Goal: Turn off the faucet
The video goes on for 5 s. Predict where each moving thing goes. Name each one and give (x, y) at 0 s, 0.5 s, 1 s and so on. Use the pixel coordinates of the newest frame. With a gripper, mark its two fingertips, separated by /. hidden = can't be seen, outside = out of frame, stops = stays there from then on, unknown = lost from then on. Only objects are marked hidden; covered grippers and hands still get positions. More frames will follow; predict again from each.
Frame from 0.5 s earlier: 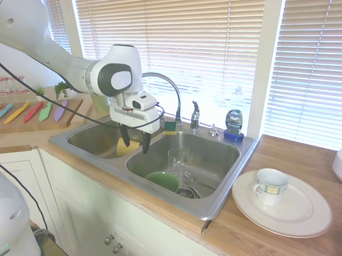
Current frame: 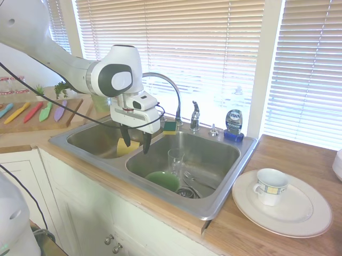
robot gripper: (128, 146)/(145, 154) (133, 146)/(144, 151) (138, 145)/(144, 148) (157, 132)/(159, 133) (178, 114)/(180, 114) (189, 101)/(190, 101) (196, 101)/(197, 101) (194, 105)/(196, 106) (190, 111)/(191, 112) (179, 119)/(181, 120) (164, 132)/(165, 132)

